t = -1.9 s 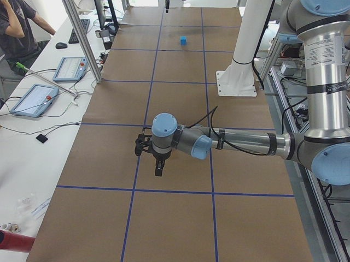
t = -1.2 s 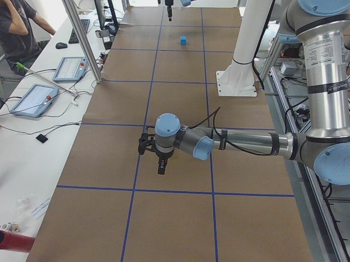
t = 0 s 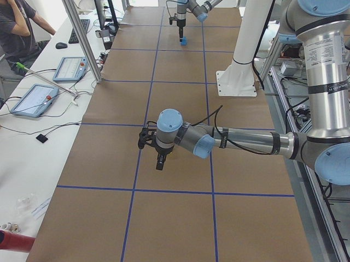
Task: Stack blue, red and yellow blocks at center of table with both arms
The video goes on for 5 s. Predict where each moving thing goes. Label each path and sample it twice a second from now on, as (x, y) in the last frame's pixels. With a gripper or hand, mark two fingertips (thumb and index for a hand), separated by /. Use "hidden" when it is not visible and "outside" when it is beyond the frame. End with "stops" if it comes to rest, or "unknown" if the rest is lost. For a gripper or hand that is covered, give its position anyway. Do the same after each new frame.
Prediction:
blue block: (183, 40) (183, 40) (173, 47) (163, 55) (162, 65) (161, 74) (161, 78) stops
robot's left gripper: (159, 167)/(164, 150) (160, 166)/(164, 149) (160, 165)/(164, 148) (161, 166)/(164, 149) (161, 167)/(164, 149) (161, 167)/(164, 149) (161, 167)/(164, 150) (161, 165)/(163, 148) (147, 145)/(151, 131) (147, 138)/(151, 126) (151, 141)/(155, 129)
robot's right gripper: (181, 42)/(180, 38) (182, 43)/(182, 40) (178, 47)/(178, 44) (160, 59)/(161, 55) (158, 73)/(159, 69) (159, 79)/(160, 75) (161, 81)/(162, 77) (161, 82)/(162, 76) (160, 71)/(162, 65) (163, 60)/(165, 55) (164, 60)/(165, 55)

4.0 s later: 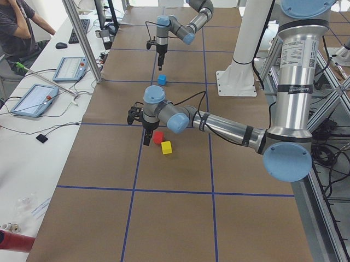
red block: (158, 138) (158, 138) (158, 138) (158, 138) (158, 138) (158, 130) (157, 106) (157, 82) (158, 74) (159, 72) (161, 73)
hand on the left: (11, 2)/(7, 1) (11, 2)/(7, 1) (11, 2)/(7, 1) (11, 2)/(6, 1) (11, 2)/(6, 1) (13, 9)/(10, 8) (24, 34)/(22, 35) (34, 58)/(35, 62) (37, 62)/(38, 67) stops
robot's left gripper: (147, 144)/(151, 130) (147, 138)/(152, 126) (151, 141)/(155, 129) (152, 141)/(157, 129) (156, 141)/(160, 129) (158, 140)/(161, 132) (155, 118)/(157, 111) (157, 84)/(158, 79) (158, 73)/(159, 69) (159, 76)/(161, 71) (160, 76)/(162, 71)
robot's right gripper: (160, 70)/(162, 65) (164, 60)/(165, 55) (164, 60)/(165, 55) (164, 60)/(165, 55) (164, 59)/(165, 55) (164, 55)/(166, 50) (164, 44)/(165, 39) (165, 32)/(166, 28) stops

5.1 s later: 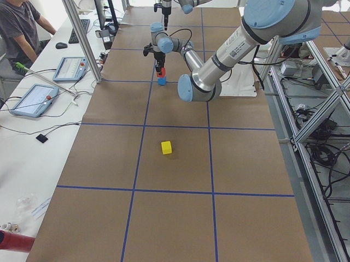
robot's left gripper: (161, 75)/(163, 71) (161, 76)/(163, 71) (159, 76)/(162, 72) (160, 76)/(162, 72) (160, 77)/(162, 72) (160, 77)/(162, 73) (161, 78)/(164, 72) (161, 74)/(165, 66) (160, 85)/(165, 76) (161, 124)/(165, 113) (161, 147)/(163, 134)

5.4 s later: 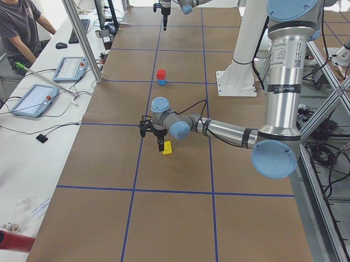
yellow block: (166, 147) (168, 145) (169, 142) (170, 139) (162, 98) (159, 77) (160, 72) (161, 68) stops
robot's left gripper: (161, 151)/(160, 137) (163, 152)/(161, 139) (166, 153)/(164, 141) (171, 144)/(170, 136) (160, 100)/(159, 94) (158, 74)/(159, 68) (161, 72)/(163, 67) stops

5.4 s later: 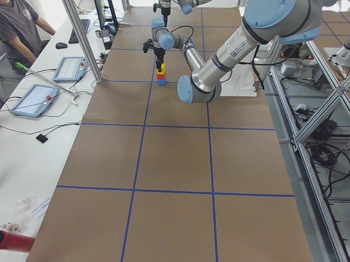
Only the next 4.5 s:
hand on the right: (55, 35)/(59, 36) (52, 38)/(55, 39) (48, 40)/(52, 42) (44, 45)/(47, 47) (45, 45)/(48, 47) (54, 36)/(57, 38) (58, 31)/(62, 32) stops
robot's left gripper: (160, 72)/(162, 64) (162, 70)/(165, 61) (156, 102)/(161, 92) (145, 150)/(152, 135) (143, 166)/(149, 149) (144, 169)/(148, 152) (143, 169)/(148, 151) (143, 167)/(148, 149) (148, 165)/(153, 148) (149, 163)/(154, 145)
robot's right gripper: (165, 31)/(165, 26) (165, 31)/(165, 26) (163, 26)/(164, 21) (163, 20)/(164, 16) (162, 16)/(163, 13) (162, 13)/(162, 10) (162, 14)/(163, 10) stops

